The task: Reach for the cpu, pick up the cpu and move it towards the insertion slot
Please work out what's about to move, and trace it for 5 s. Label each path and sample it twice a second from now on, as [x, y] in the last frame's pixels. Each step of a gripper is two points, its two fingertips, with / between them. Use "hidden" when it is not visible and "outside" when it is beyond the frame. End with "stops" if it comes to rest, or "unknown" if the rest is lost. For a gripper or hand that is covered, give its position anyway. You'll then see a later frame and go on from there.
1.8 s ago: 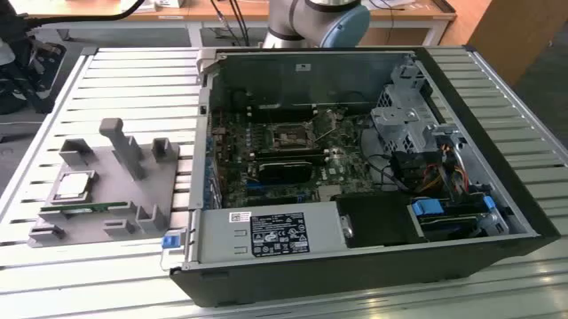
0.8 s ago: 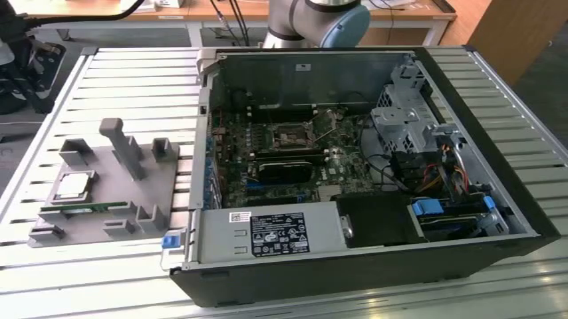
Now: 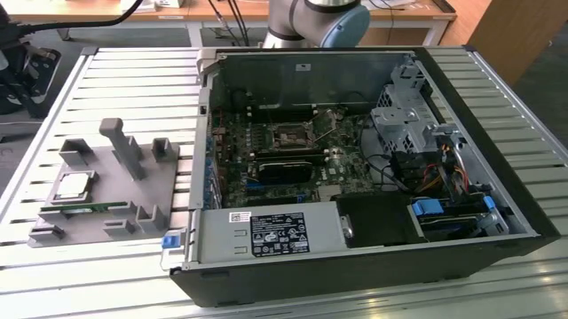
gripper: [47, 110]/[46, 110] [41, 114]/[41, 114] [39, 117]/[38, 117] [48, 122]/[28, 123] [55, 125]/[23, 127] [59, 128]/[14, 131] [63, 132]/[14, 134] [65, 136]/[17, 139] [67, 141]/[20, 144] [69, 146]/[22, 149] [71, 150]/[25, 153]

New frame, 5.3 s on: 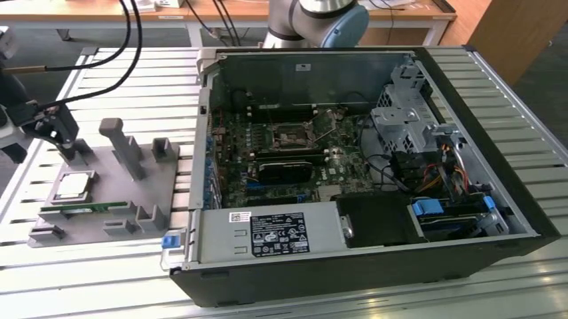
gripper: [73, 153]/[28, 156] [76, 157]/[31, 159] [78, 161]/[34, 163] [80, 164]/[37, 167] [83, 167]/[40, 170] [85, 171]/[43, 174] [88, 174]/[46, 177] [90, 177]/[49, 180] [92, 179]/[51, 182] stops

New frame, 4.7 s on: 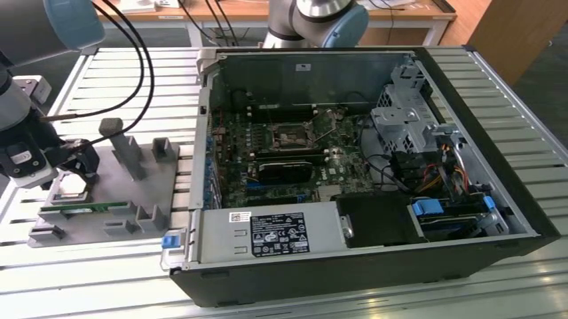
gripper: [94, 180]/[54, 183] [95, 181]/[55, 184] [96, 182]/[56, 185] [94, 183]/[60, 186] [93, 184]/[63, 186] [92, 184]/[65, 187] [91, 183]/[64, 185] [89, 181]/[62, 184] stops

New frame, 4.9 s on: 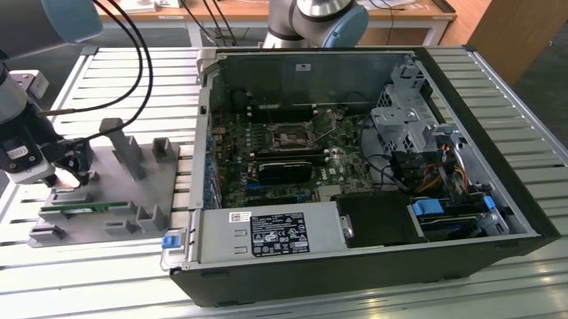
silver square CPU: [67, 179] [67, 178] [66, 178] [65, 177] [64, 176] [63, 176] [63, 175] [62, 174] [59, 172] [57, 170] [55, 168]
gripper: [87, 179]/[59, 181] [86, 178]/[58, 180] [85, 177]/[58, 179] [85, 176]/[57, 178] [84, 175]/[56, 177] [83, 175]/[55, 177] [83, 174]/[55, 176] [82, 174]/[54, 176] [81, 172]/[52, 174] [79, 169]/[50, 171] [77, 167]/[48, 169]

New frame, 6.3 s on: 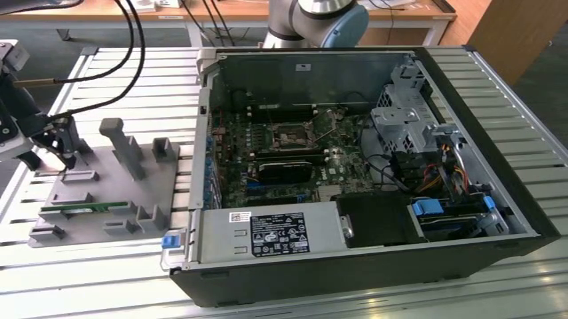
silver square CPU: [50, 163] [47, 160] [44, 156] [41, 154] [39, 151] [36, 147] [33, 144] [30, 141] [27, 138] [25, 135] [22, 132]
gripper: [73, 162]/[43, 164] [70, 159]/[40, 161] [67, 155]/[36, 157] [65, 152]/[34, 154] [63, 150]/[31, 152] [60, 147]/[28, 149] [57, 143]/[24, 145] [55, 140]/[22, 142] [52, 138]/[19, 140] [50, 135]/[16, 137] [47, 132]/[13, 134]

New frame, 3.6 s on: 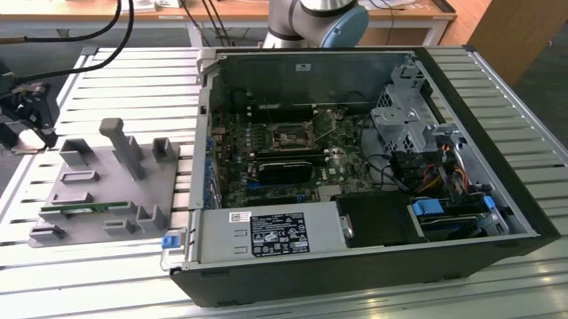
silver square CPU: [29, 141] [27, 138] [24, 135] [21, 132] [18, 129] [15, 125] [11, 121] [8, 117] [5, 112] [2, 108] hidden
gripper: [54, 140]/[21, 142] [52, 137]/[18, 139] [49, 134]/[15, 136] [47, 132]/[12, 134] [44, 129]/[9, 131] [41, 125]/[5, 127] [37, 121]/[1, 123] [34, 117]/outside [30, 113]/outside [25, 107]/outside [18, 100]/outside

